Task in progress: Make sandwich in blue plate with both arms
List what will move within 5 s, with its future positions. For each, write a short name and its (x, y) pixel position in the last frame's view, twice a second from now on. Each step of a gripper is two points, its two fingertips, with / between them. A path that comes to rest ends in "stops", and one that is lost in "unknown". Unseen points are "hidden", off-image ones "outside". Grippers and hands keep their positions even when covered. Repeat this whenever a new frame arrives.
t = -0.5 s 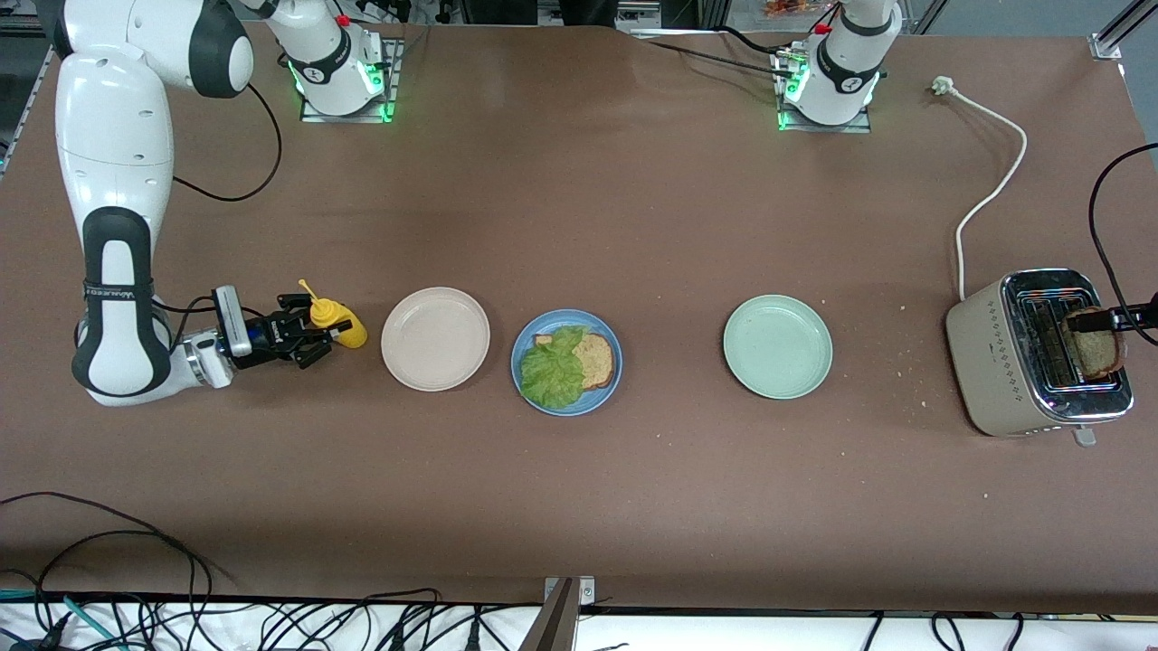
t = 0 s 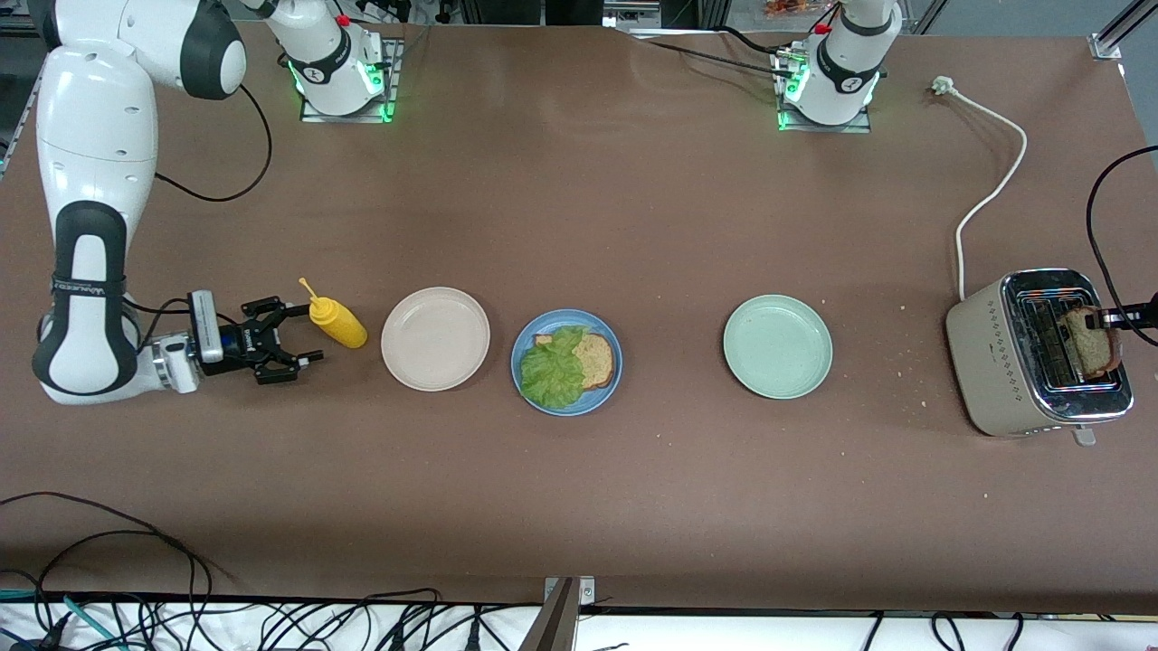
toasted bread slice: (1089, 345) (1109, 337) (1128, 326) (1134, 309) (1101, 321) (998, 319) (855, 314) (713, 315) (613, 324) (563, 332) (555, 340)
robot's left gripper: (1086, 322)/(1095, 321) (1108, 323)/(1117, 323) outside outside (1140, 283)/(1148, 284) (1034, 282)/(1041, 284) (876, 284)/(881, 285) (730, 279)/(735, 279) (615, 291)/(619, 291) (558, 307)/(562, 307) (549, 314)/(553, 314)
robot's right gripper: (324, 351)/(313, 309) (270, 371)/(263, 324) (207, 375)/(206, 319) (167, 365)/(178, 307) (146, 338)/(186, 292) (128, 290)/(187, 269) (93, 226)/(160, 228) (76, 213)/(143, 216) stops

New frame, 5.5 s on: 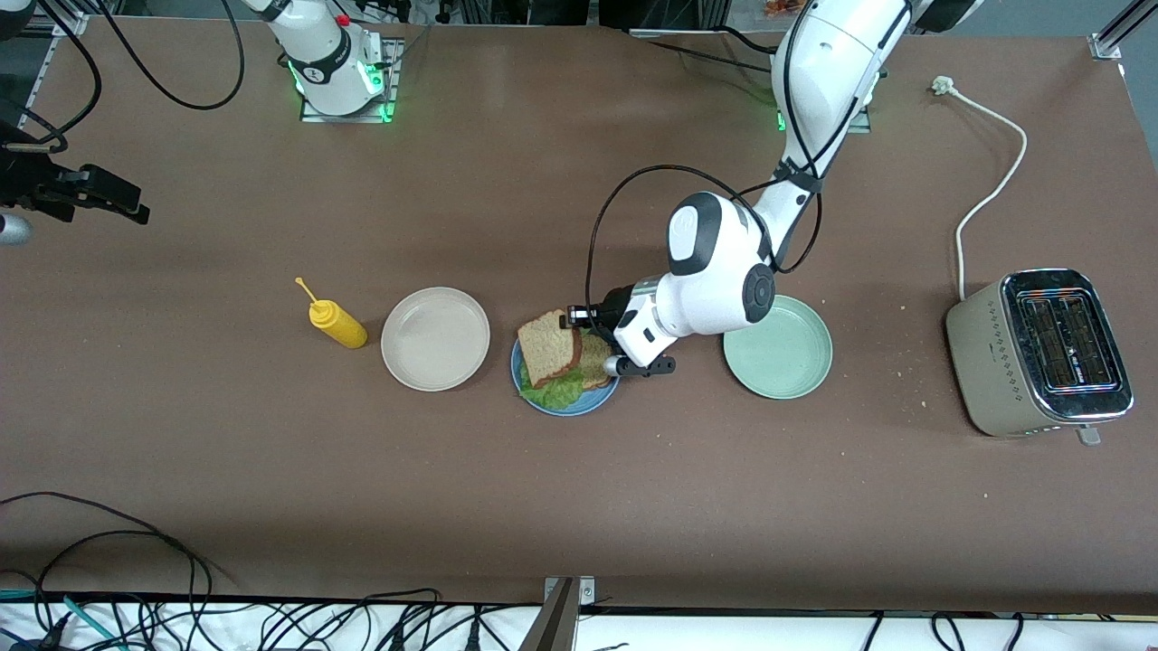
toasted bread slice: (548, 347) (553, 357) (569, 362) stops
robot's left gripper: (554, 318)/(557, 318) (567, 330)/(570, 330) (576, 343)/(601, 344) (583, 351)/(621, 352) (619, 358)/(663, 368) (759, 329)/(810, 344) (859, 249)/(927, 268) (939, 193)/(1018, 202) (944, 190)/(1024, 191) (967, 203)/(1046, 202) (968, 202)/(1047, 200)

